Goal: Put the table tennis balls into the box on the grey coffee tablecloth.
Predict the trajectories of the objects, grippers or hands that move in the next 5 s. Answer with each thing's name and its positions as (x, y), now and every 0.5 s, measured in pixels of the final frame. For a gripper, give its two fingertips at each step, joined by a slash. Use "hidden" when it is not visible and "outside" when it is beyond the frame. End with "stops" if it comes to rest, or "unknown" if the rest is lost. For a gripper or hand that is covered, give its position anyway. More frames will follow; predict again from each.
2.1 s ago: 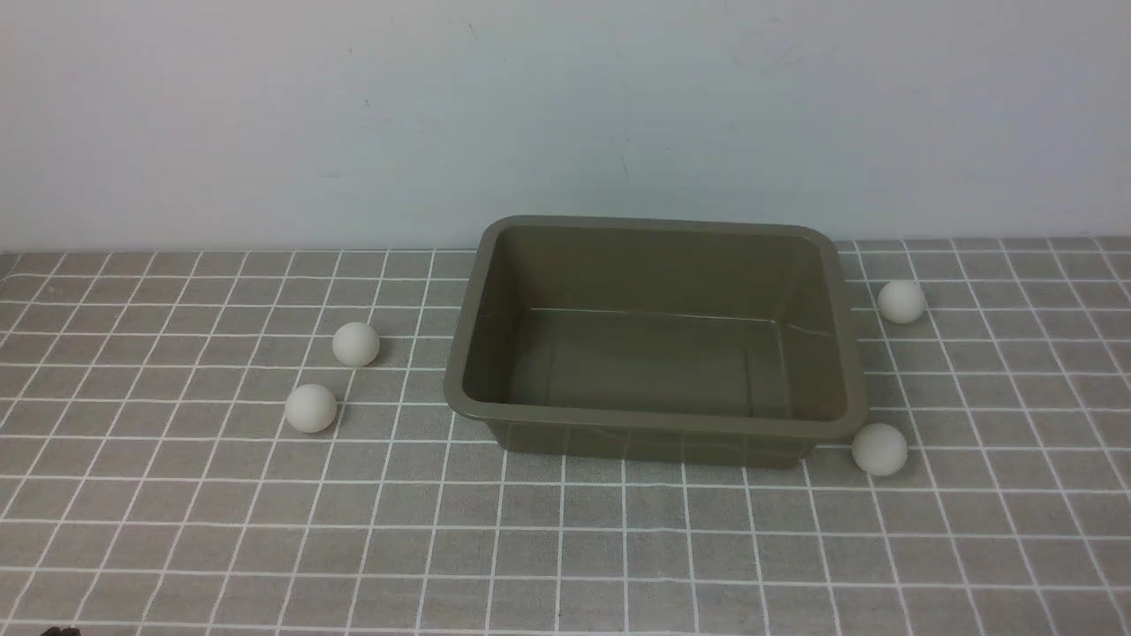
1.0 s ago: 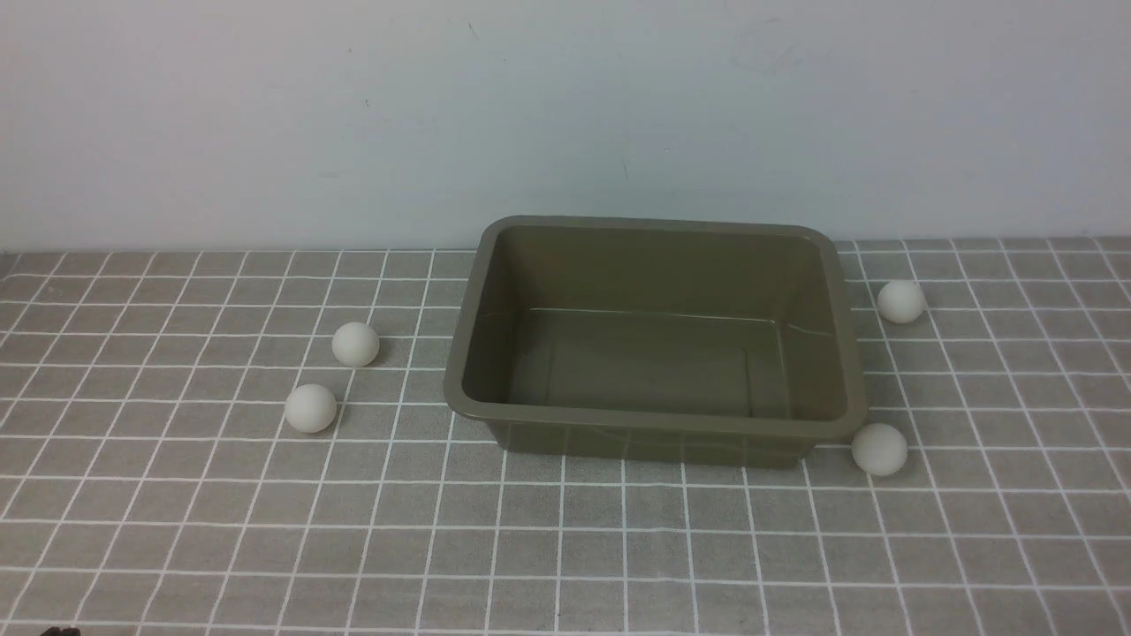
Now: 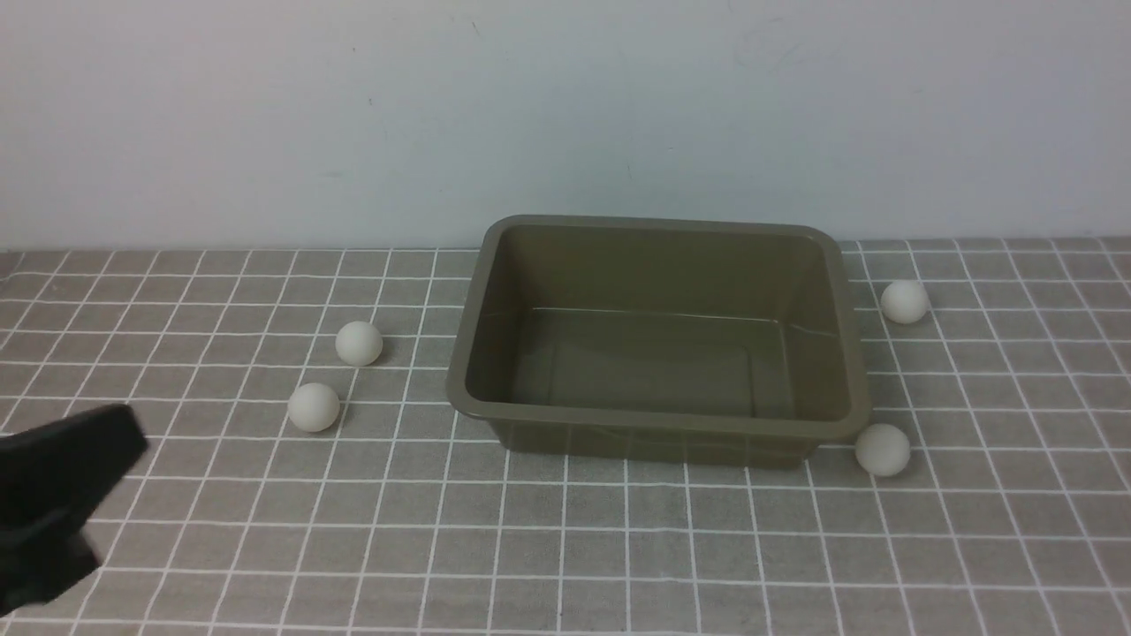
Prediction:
white table tennis ball: (311, 408) (311, 408) (311, 408) (329, 395) (429, 328) (506, 341) (547, 420) (588, 419) (613, 417) (617, 417) (607, 419)
white table tennis ball: (880, 449) (880, 449) (880, 449) (880, 449) (880, 449) (880, 449) (896, 439) (878, 352) (765, 275) (640, 353) (607, 367)
white table tennis ball: (355, 345) (355, 345) (355, 345) (355, 345) (355, 345) (355, 345) (355, 345) (355, 345) (348, 334) (330, 309) (497, 309)
robot's left gripper: (107, 426)/(107, 426) (261, 413)/(261, 413) (291, 376)/(307, 378) (305, 400)/(345, 407) (342, 218)/(384, 228) (510, 292)/(566, 317) (347, 207)/(373, 205) (270, 260)/(302, 260) (339, 327)/(399, 330) (325, 321)/(363, 326) (507, 236)/(545, 242)
robot's right gripper: outside outside outside outside outside (912, 438)/(967, 443) (864, 444)/(930, 457) (944, 317)/(992, 329) (756, 241)/(830, 247) (1028, 154)/(1104, 154) (902, 281)/(953, 291)

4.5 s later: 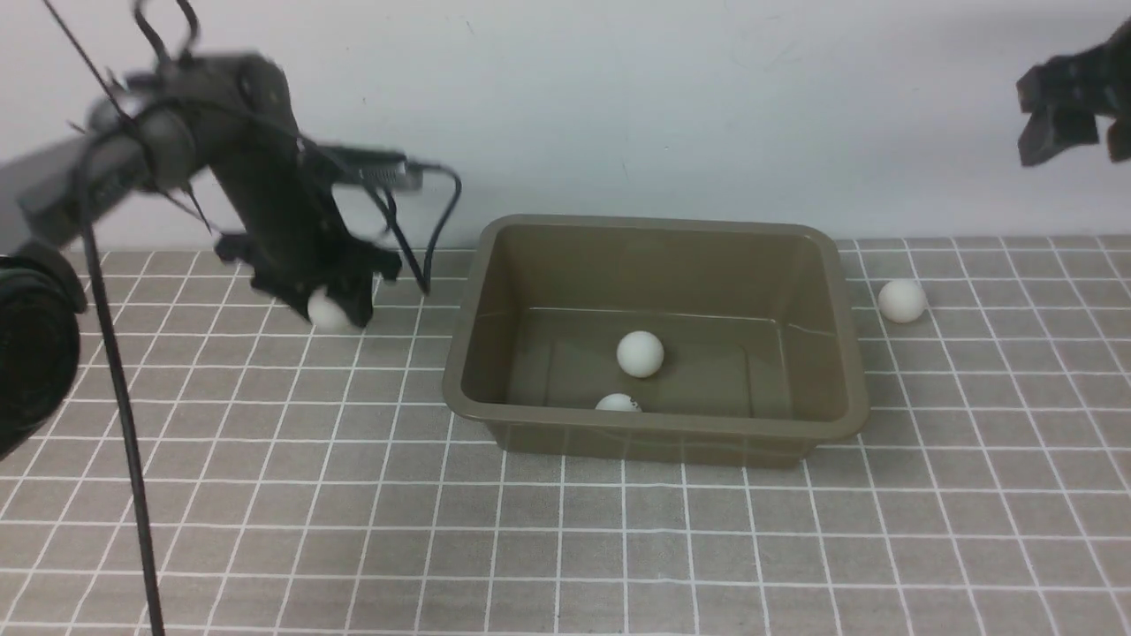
white table tennis ball: (617, 417) (607, 419) (594, 420) (576, 420) (564, 415) (578, 417) stops
white table tennis ball: (640, 353) (607, 367) (608, 368) (661, 353) (703, 345) (714, 345) (700, 355) (680, 367) (663, 385) (645, 403) (647, 398)
white table tennis ball: (330, 309) (497, 309) (601, 311) (611, 316) (624, 318) stops
white table tennis ball: (901, 300) (902, 300) (905, 248) (908, 117) (710, 382) (656, 375) (611, 367) (592, 367) (600, 370) stops
robot's left gripper: (325, 321)/(363, 326) (507, 236)/(545, 242) (528, 234)/(552, 243) outside outside outside (60, 286)/(60, 286) outside outside outside outside
robot's right gripper: (1028, 154)/(1104, 154) (902, 281)/(953, 291) (886, 290)/(923, 297) (888, 98)/(930, 105) (773, 177)/(850, 180) outside outside outside outside outside outside

